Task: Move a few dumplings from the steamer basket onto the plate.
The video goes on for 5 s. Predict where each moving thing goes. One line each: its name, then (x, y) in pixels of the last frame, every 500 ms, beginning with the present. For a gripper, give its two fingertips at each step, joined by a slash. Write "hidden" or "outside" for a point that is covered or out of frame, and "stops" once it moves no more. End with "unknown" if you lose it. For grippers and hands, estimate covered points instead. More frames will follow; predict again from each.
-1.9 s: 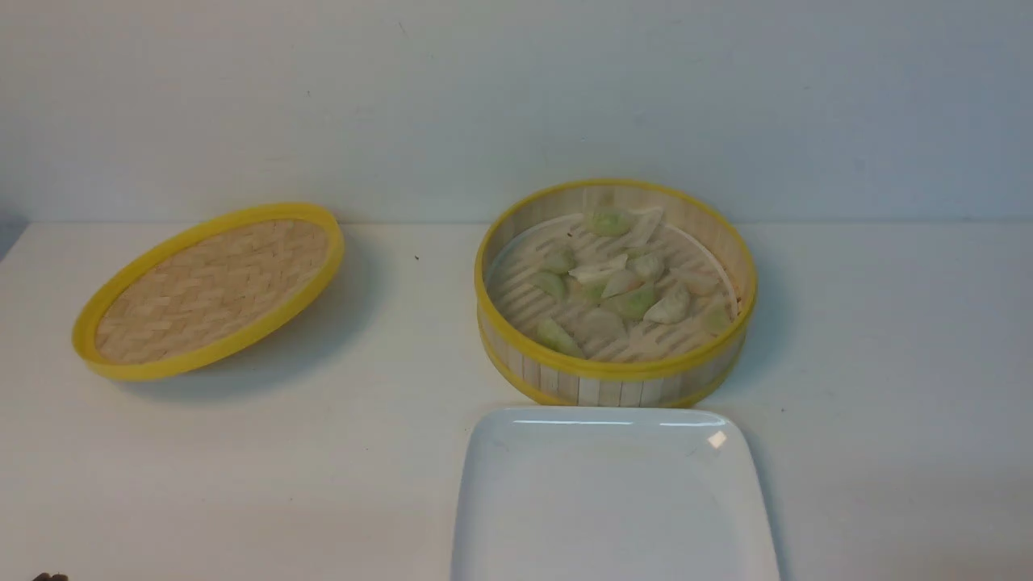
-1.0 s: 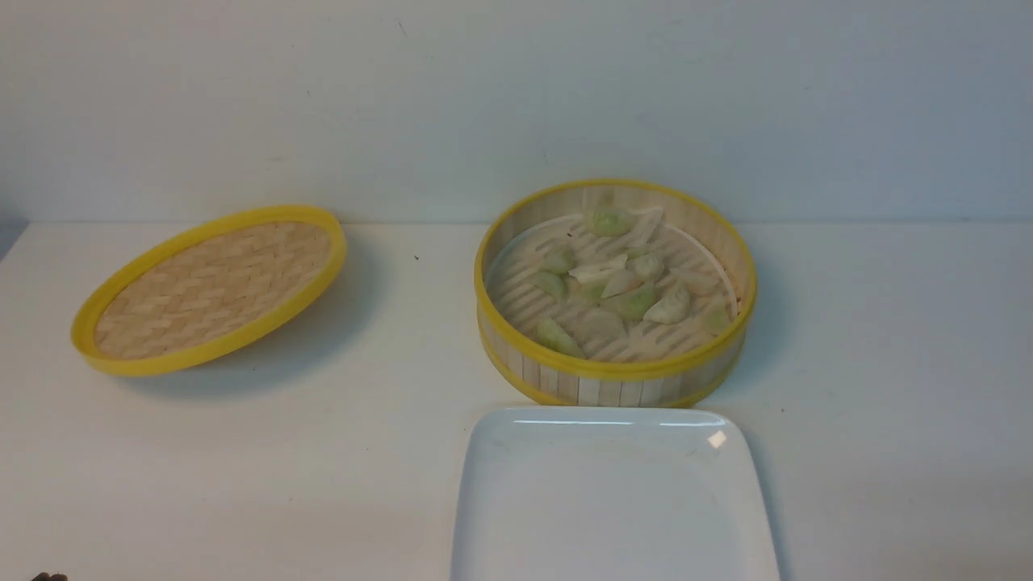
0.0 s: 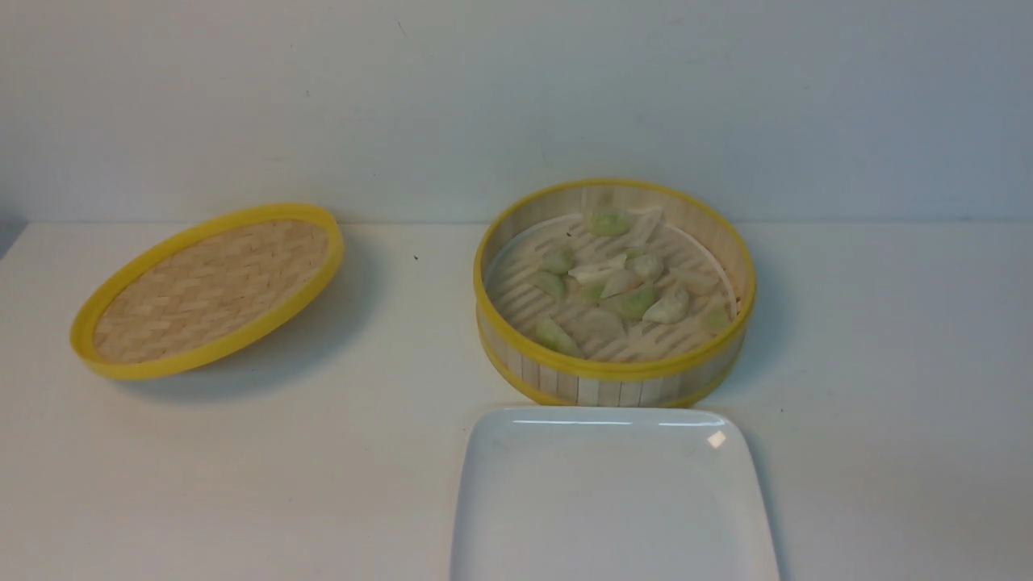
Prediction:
pale pink dumpling: (697, 282) (697, 282) (697, 282) (697, 282) (697, 282) (697, 282) hidden (721, 163) (683, 410) (660, 572) (688, 554)
robot's left gripper: outside outside (167, 437)/(167, 437) (328, 507)/(328, 507) (377, 508)/(377, 508) (377, 509)/(377, 509) (377, 509)/(377, 509) (381, 494)/(381, 494) (408, 435)/(408, 435) (494, 283)/(494, 283) (540, 278)/(561, 290)
robot's right gripper: outside outside outside (808, 163)/(808, 163) (701, 209)/(723, 203) (691, 268)/(719, 258) (686, 293)/(703, 285) (695, 134)/(714, 127) (670, 500)/(689, 488) (645, 576)/(683, 551) (776, 465)/(818, 441)

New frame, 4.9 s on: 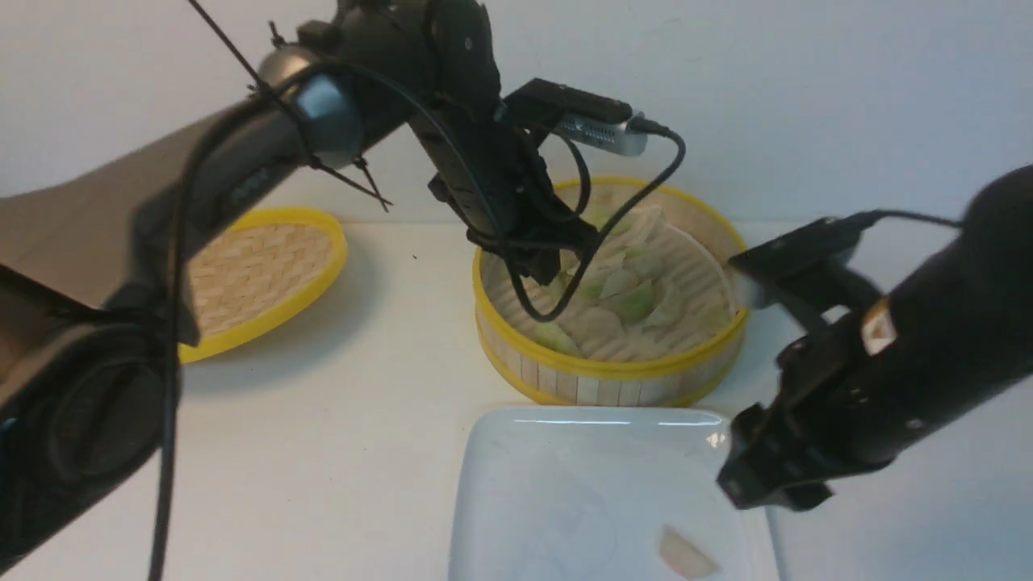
green dumpling: (557, 337) (560, 337) (571, 337) (583, 337) (583, 337) (583, 337) (588, 341) (598, 305) (610, 236) hidden hidden
robot's left gripper: (538, 269)/(550, 274) (527, 300)/(571, 335) (558, 323)/(578, 334) (584, 298)/(590, 300) (599, 262)/(601, 263) (557, 310)/(609, 322) (595, 329)/(605, 331) (608, 281)/(608, 281) (622, 206)/(622, 206) (565, 403)/(565, 403) (561, 435)/(567, 438)
robot's right gripper: (724, 494)/(766, 466) (910, 389)/(948, 374) (913, 387)/(951, 373) (912, 387)/(949, 373) (910, 388)/(948, 374) (910, 388)/(948, 374) (904, 389)/(941, 376) stops

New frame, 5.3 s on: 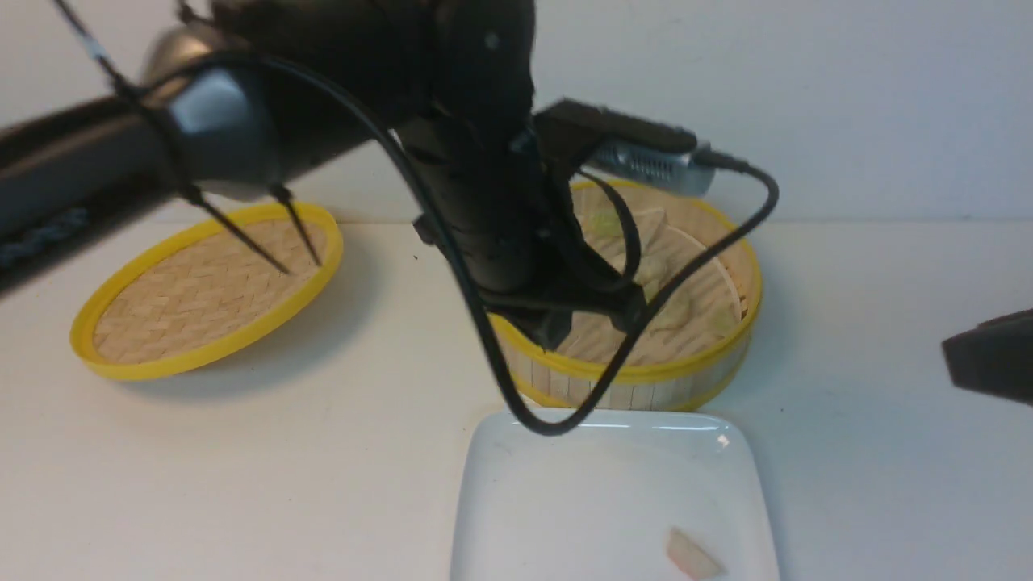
robot's left gripper: (552, 339)/(555, 341) (342, 281)/(344, 282) (247, 411)/(249, 412) (257, 412)/(258, 413) (251, 407)/(253, 408) (68, 479)/(70, 479) outside stops
robot's right gripper: (960, 365)/(990, 353) outside outside outside outside outside outside outside outside outside outside

